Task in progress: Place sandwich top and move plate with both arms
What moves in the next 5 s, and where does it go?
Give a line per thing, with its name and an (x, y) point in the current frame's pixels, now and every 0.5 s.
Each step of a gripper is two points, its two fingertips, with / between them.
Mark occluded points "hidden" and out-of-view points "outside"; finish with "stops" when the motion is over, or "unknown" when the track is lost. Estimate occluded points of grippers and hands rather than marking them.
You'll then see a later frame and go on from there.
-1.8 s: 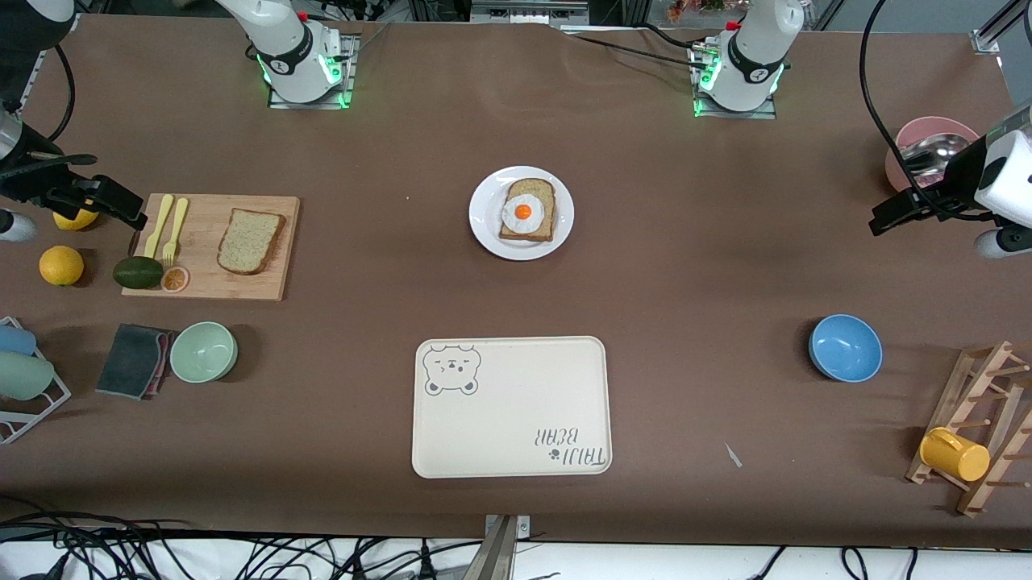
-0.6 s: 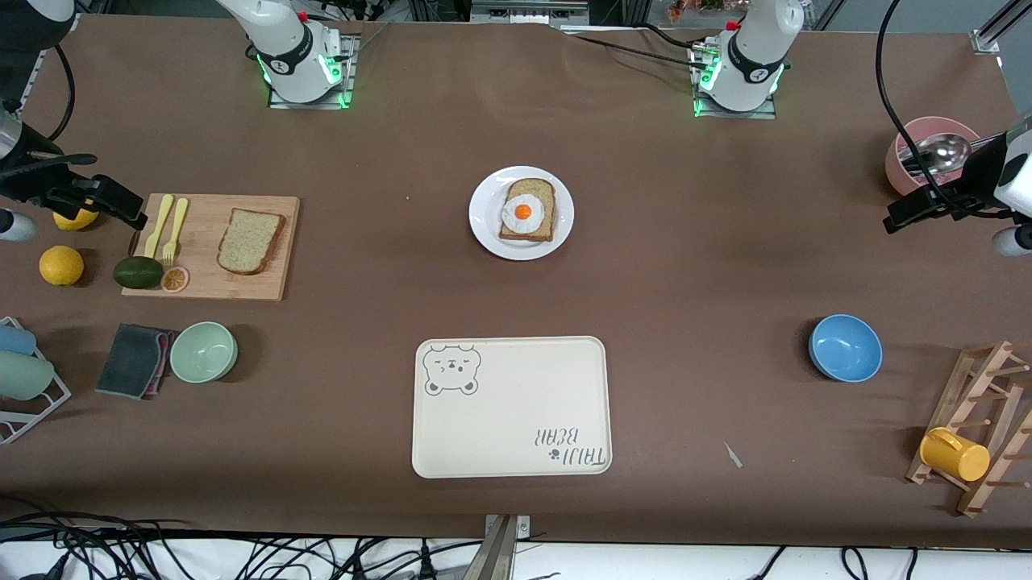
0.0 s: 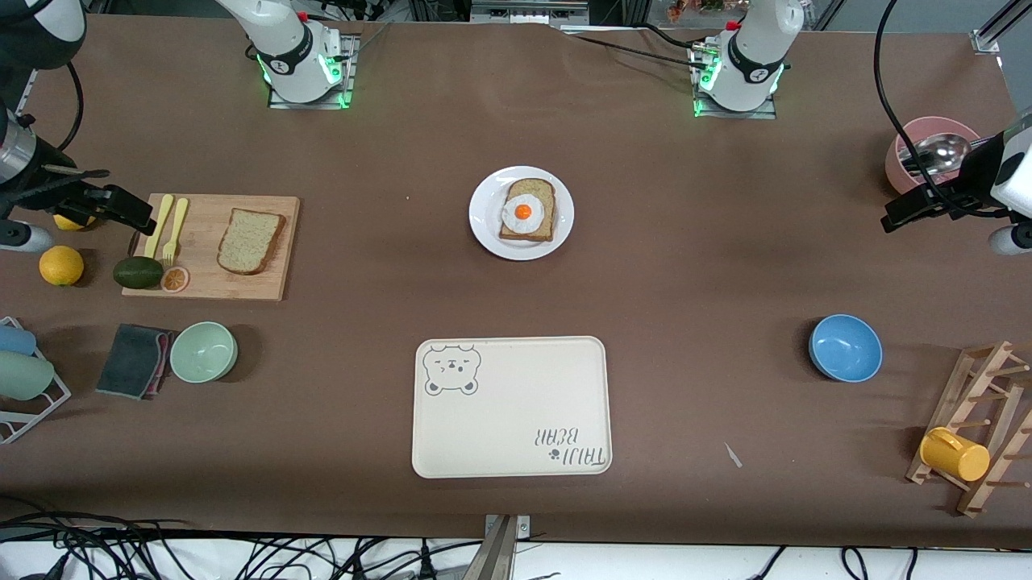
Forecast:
robot's left gripper: (886, 225)/(947, 214) (885, 225)/(946, 214) (870, 225)/(931, 213) stops
robot's right gripper: (89, 220)/(149, 229) (123, 235)/(176, 244) (159, 216)/(199, 226) (174, 226)/(208, 232) (188, 237)/(219, 241) (201, 239)/(228, 243) (205, 240)/(228, 243) (210, 240)/(231, 243) (217, 241)/(227, 243) stops

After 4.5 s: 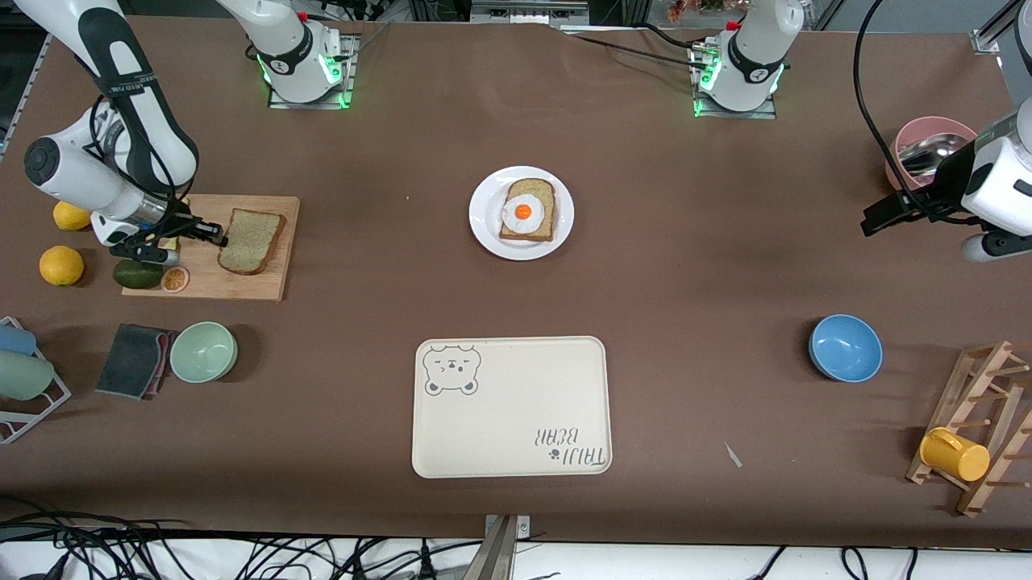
plain bread slice: (250, 242) (249, 244) (248, 246) (247, 248) (224, 279) (206, 280) stops
robot's right gripper: (220, 242)/(224, 242) (221, 242)/(222, 242) (222, 246)/(222, 246) (215, 245)/(216, 245) (208, 248)/(208, 248) (211, 251)/(211, 251) (184, 265)/(207, 263) (188, 276)/(217, 273) (194, 275)/(223, 272) (197, 276)/(226, 274) (203, 277)/(231, 275)

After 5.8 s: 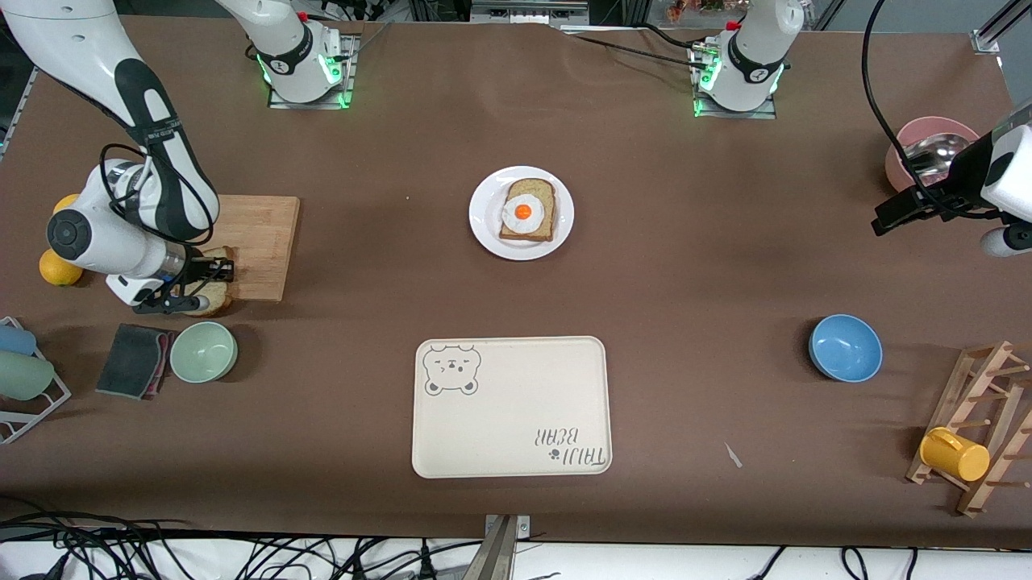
plain bread slice: (205, 280) (205, 280) (205, 280) (205, 280) (205, 280) (205, 280) (205, 280) hidden hidden hidden (352, 250)
robot's right gripper: (226, 277)/(229, 277) (229, 277)/(230, 277) (226, 278)/(248, 276) (216, 278)/(245, 276) (204, 275)/(234, 274) (204, 273)/(230, 273) (210, 274)/(223, 274) (216, 272)/(219, 272) (210, 271)/(213, 270) (269, 254)/(272, 254) (365, 225)/(368, 225)

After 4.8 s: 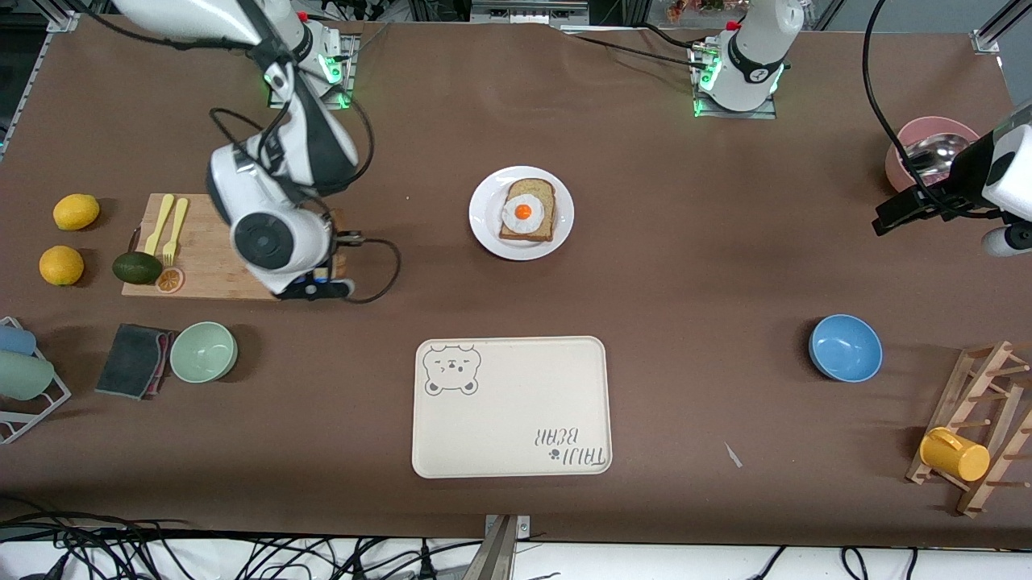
plain bread slice: (318, 266) (418, 220) (479, 207) (505, 203) (515, 202) stops
robot's left gripper: (877, 228)/(939, 215) (885, 228)/(946, 215) (903, 229)/(964, 214) (902, 227)/(962, 211) (916, 229)/(975, 211) (912, 230)/(970, 212) (904, 232)/(962, 214) (891, 235)/(948, 216) (887, 236)/(943, 217) (858, 240)/(912, 224) (800, 248)/(849, 236)
robot's right gripper: (335, 237)/(338, 237) (428, 194)/(431, 194) (493, 191)/(496, 191) (521, 189)/(523, 189) (524, 191)/(527, 191) (531, 188)/(533, 189) (523, 186)/(540, 191) (510, 188)/(551, 202) (448, 219)/(494, 235) (315, 280)/(369, 283) (204, 267)/(262, 269)

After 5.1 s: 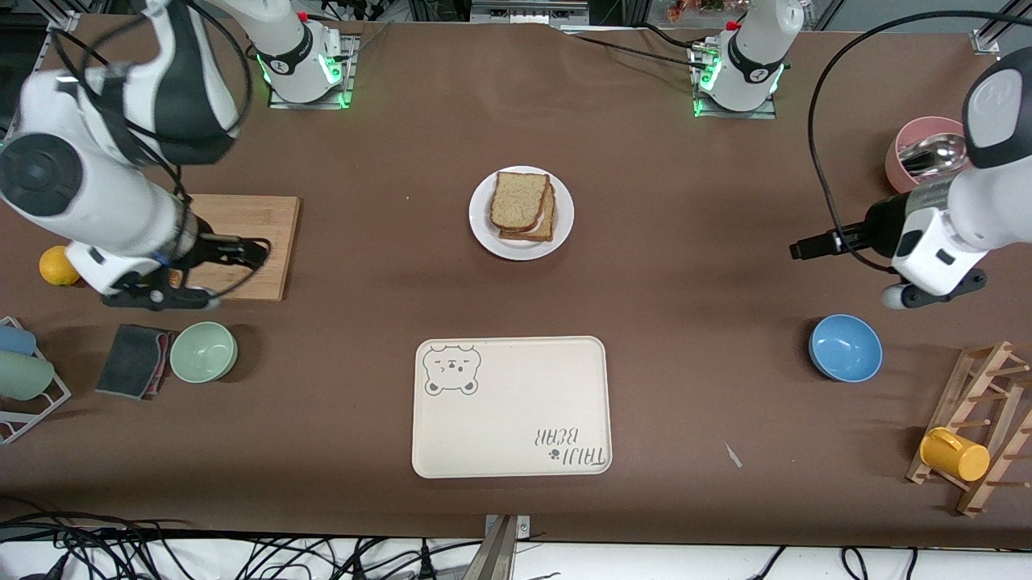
robot's left gripper: (792, 251)/(840, 239) (738, 275)/(781, 266) (694, 278)/(730, 270) (653, 267)/(681, 266) (596, 252)/(622, 258) (575, 230)/(598, 241) (559, 214)/(583, 227) (558, 216)/(576, 227) (558, 217)/(572, 225) (560, 216)/(566, 220) (561, 215)/(563, 216)
robot's right gripper: (196, 261)/(253, 264) (131, 203)/(189, 210) (121, 203)/(181, 210) (129, 209)/(191, 215) (122, 214)/(183, 220) (122, 212)/(184, 215) (122, 214)/(185, 218) (116, 220)/(179, 225) (125, 234)/(186, 238) (129, 237)/(189, 240) (135, 237)/(195, 237)

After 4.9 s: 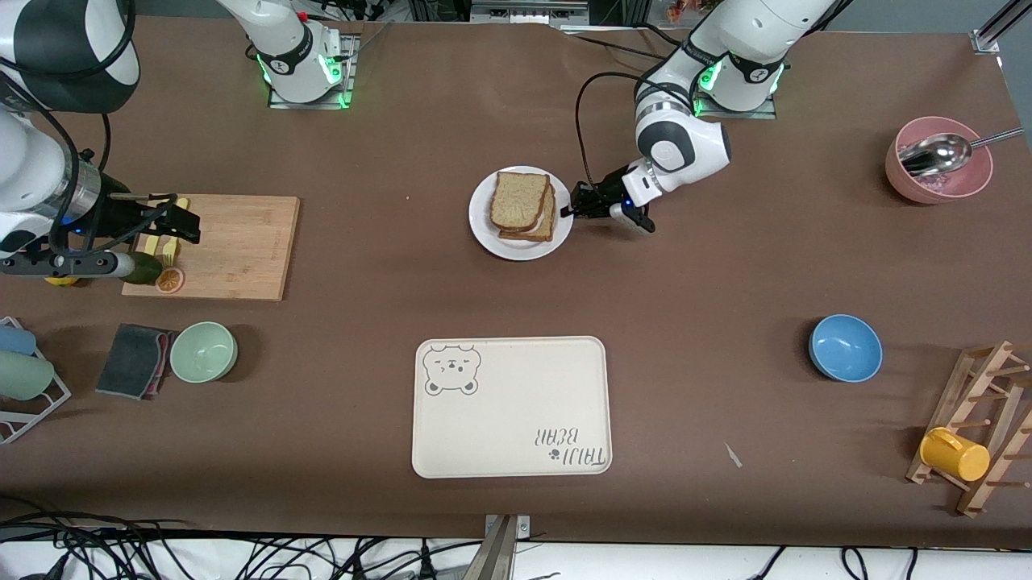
plain bread slice: (519, 201) (516, 201) (517, 211) (517, 225) (510, 255) (518, 313) (527, 373) (526, 400) (526, 409) (538, 409) (539, 409)
white round plate: (521, 213) (519, 214) (521, 223) (524, 235) (518, 266) (526, 325) (537, 384) (535, 410) (536, 417) (549, 417) (551, 417)
toast with fried egg: (527, 211) (525, 211) (528, 220) (530, 231) (526, 261) (535, 319) (546, 376) (545, 402) (546, 407) (557, 406) (559, 406)
robot's left gripper: (561, 215)/(564, 216) (559, 213)/(560, 214) (562, 220)/(563, 221) (564, 231)/(566, 231) (561, 257)/(562, 258) (564, 304)/(565, 305) (583, 366)/(583, 366) (574, 388)/(575, 388) (576, 393)/(580, 392) (589, 399)/(610, 396) (591, 396)/(614, 390)
robot's right gripper: (133, 237)/(194, 238) (138, 236)/(197, 237) (138, 237)/(197, 236) (137, 237)/(197, 235) (136, 237)/(196, 235) (132, 236)/(193, 234) (119, 235)/(180, 234) (88, 223)/(151, 225) (82, 213)/(145, 215) stops

